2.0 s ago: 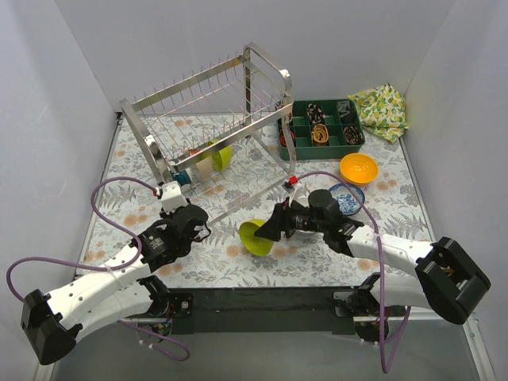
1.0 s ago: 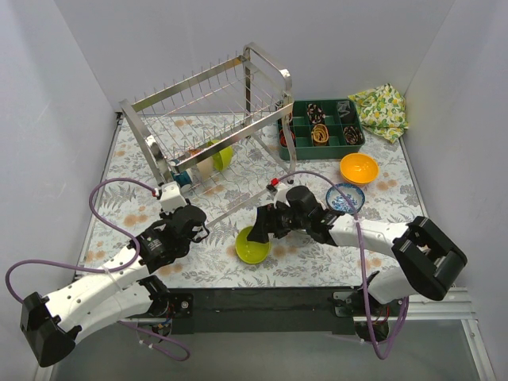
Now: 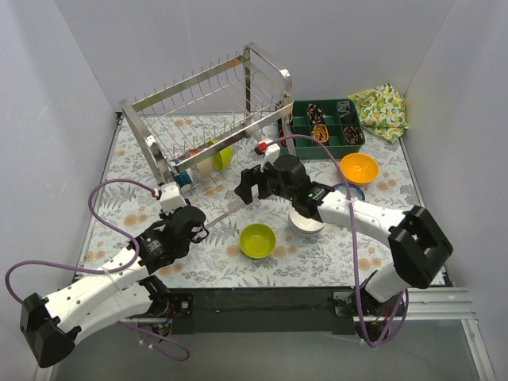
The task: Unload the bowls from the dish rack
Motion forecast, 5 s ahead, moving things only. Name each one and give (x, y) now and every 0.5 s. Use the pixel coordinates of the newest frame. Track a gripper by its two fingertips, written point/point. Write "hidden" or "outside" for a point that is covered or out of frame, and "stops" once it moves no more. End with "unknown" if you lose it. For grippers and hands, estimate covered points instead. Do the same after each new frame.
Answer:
lime green bowl: (257, 240) (257, 240) (257, 240) (257, 240) (257, 240) (257, 240) (255, 246) (251, 257) stops
lime green bowl: (220, 154) (220, 154) (220, 154) (220, 154) (222, 152) (232, 156) (242, 183) (249, 221) (247, 221) (248, 221) (253, 223)
robot's left gripper: (187, 217)/(194, 215) (187, 217)/(194, 215) (188, 217)/(195, 215) (188, 217)/(195, 215) (188, 217)/(195, 215) (188, 216)/(195, 214) (186, 218)/(203, 212) (187, 229)/(212, 221) stops
robot's right gripper: (236, 189)/(256, 178) (220, 168)/(240, 159) (215, 155)/(236, 148) (215, 155)/(229, 149) (216, 155)/(231, 147) (229, 157)/(245, 149) (249, 170)/(252, 169) (255, 194)/(257, 193) (256, 215)/(266, 208) (250, 210)/(267, 203) (256, 219)/(270, 213)

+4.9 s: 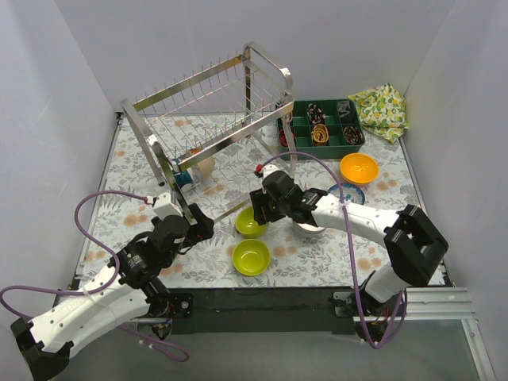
lime green bowl: (251, 257) (251, 261) (251, 266) (252, 269) (255, 271) (261, 252) (266, 241) stops
lime green bowl: (252, 222) (255, 224) (255, 222) (254, 234) (256, 268) (261, 250) (266, 239) stops
robot's left gripper: (188, 228)/(212, 220) (188, 228)/(212, 220) (188, 228)/(212, 220) (188, 228)/(212, 221) (187, 228)/(212, 221) (187, 228)/(212, 220) (187, 228)/(211, 220) (187, 228)/(211, 220) (185, 228)/(208, 220) (187, 225)/(204, 219) (190, 224)/(199, 220)
robot's right gripper: (254, 218)/(269, 211) (264, 222)/(271, 219) (269, 215)/(269, 215) (261, 224)/(261, 224) (265, 254)/(265, 254) (277, 234)/(277, 234) (279, 231)/(279, 230) (267, 234)/(283, 222) (240, 200)/(260, 186) (206, 173)/(223, 158) (196, 169)/(213, 155)

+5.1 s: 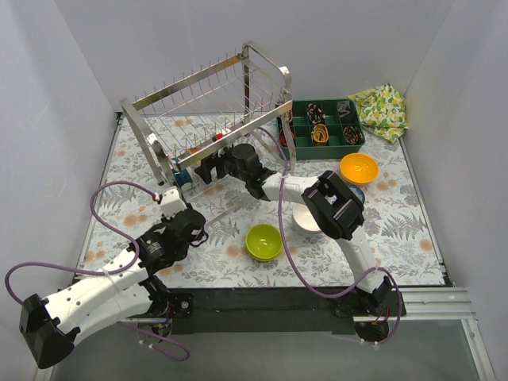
cream bowl with orange pattern: (202, 164) (201, 163) (201, 163) (206, 164) (216, 166) (225, 171) (229, 201) (229, 227) (227, 231) (227, 235) (220, 242)
robot's left gripper: (190, 224)/(198, 221) (190, 224)/(195, 222) (190, 224)/(194, 223) (190, 224)/(193, 223) (184, 224)/(197, 218) (188, 224)/(206, 216) (195, 225)/(213, 217) (205, 225)/(217, 218) (216, 229)/(219, 227) (220, 236)/(222, 235) (204, 249)/(206, 248)
robot's right gripper: (195, 169)/(212, 155) (195, 167)/(209, 156) (194, 170)/(208, 157) (201, 168)/(216, 155) (213, 174)/(229, 161) (221, 181)/(237, 168) (228, 208)/(241, 198) (231, 228)/(240, 222) (229, 228)/(237, 223) (240, 226)/(249, 221) (258, 216)/(274, 208)

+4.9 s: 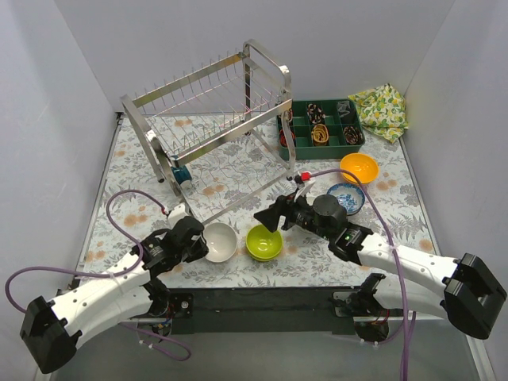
robot's left gripper: (204, 248)/(206, 247) (209, 251)/(212, 250) (201, 244)/(222, 235) (185, 229)/(211, 218) (178, 214)/(201, 206) (182, 207)/(201, 202) (186, 208)/(194, 205) (186, 207)/(189, 206) stops
robot's right gripper: (254, 214)/(269, 206) (261, 217)/(277, 209) (261, 219)/(277, 209) (250, 211)/(268, 198) (221, 187)/(239, 173) (195, 179)/(211, 164) (178, 177)/(194, 161) (173, 173)/(189, 158) (175, 173)/(189, 159) (177, 175)/(189, 158) (184, 178)/(197, 161)

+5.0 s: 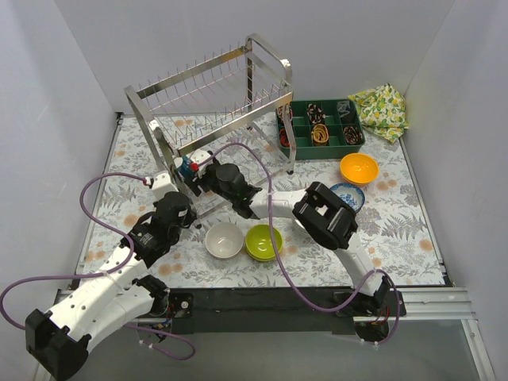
teal bowl with white interior: (187, 167) (201, 170) (219, 167) (216, 173) (219, 175) (218, 175) (218, 175) (221, 178) (223, 203) (223, 234) (226, 233)
robot's left gripper: (186, 206)/(189, 205) (187, 206)/(190, 205) (184, 206)/(199, 201) (183, 206)/(201, 200) (183, 206)/(201, 200) (183, 206)/(201, 200) (183, 206)/(201, 200) (183, 206)/(201, 200) (181, 205)/(200, 198) (179, 204)/(198, 197) (177, 203)/(196, 196)
robot's right gripper: (184, 178)/(197, 161) (201, 181)/(216, 167) (219, 167)/(220, 166) (224, 169)/(225, 168) (225, 176)/(232, 172) (228, 173)/(241, 167) (227, 173)/(238, 169) (233, 173)/(233, 172) (242, 178)/(242, 177) (229, 218)/(229, 218) (227, 226)/(233, 216)

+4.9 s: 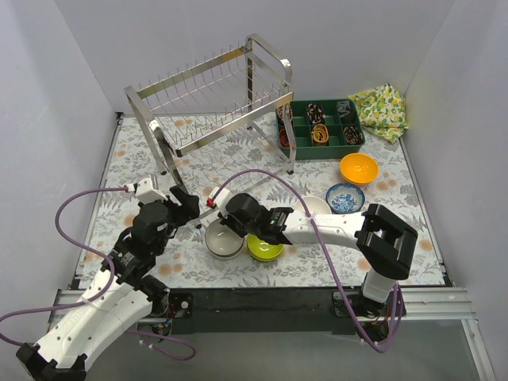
cream bowl with orange pattern: (224, 241) (231, 229) (238, 219) (228, 229) (226, 225) (227, 221) (235, 219) (240, 217) stops
teal bowl with white interior: (224, 237) (232, 220) (254, 205) (270, 199) hidden hidden hidden (272, 199) stops
robot's left gripper: (177, 203)/(196, 196) (173, 203)/(196, 194) (165, 204)/(189, 195) (165, 204)/(190, 195) (166, 204)/(191, 195) (166, 204)/(191, 195) (166, 204)/(191, 195) (164, 205)/(189, 196) (142, 206)/(165, 197) (118, 212)/(139, 201) (125, 211)/(148, 200)
robot's right gripper: (230, 222)/(231, 221) (227, 219)/(242, 200) (282, 167)/(308, 159) (262, 200)/(280, 187) (234, 219)/(248, 203) (235, 215)/(245, 204) (249, 207)/(252, 204) (240, 199)/(258, 182) (333, 160)/(364, 159) (388, 185)/(423, 191) (375, 195)/(408, 200)

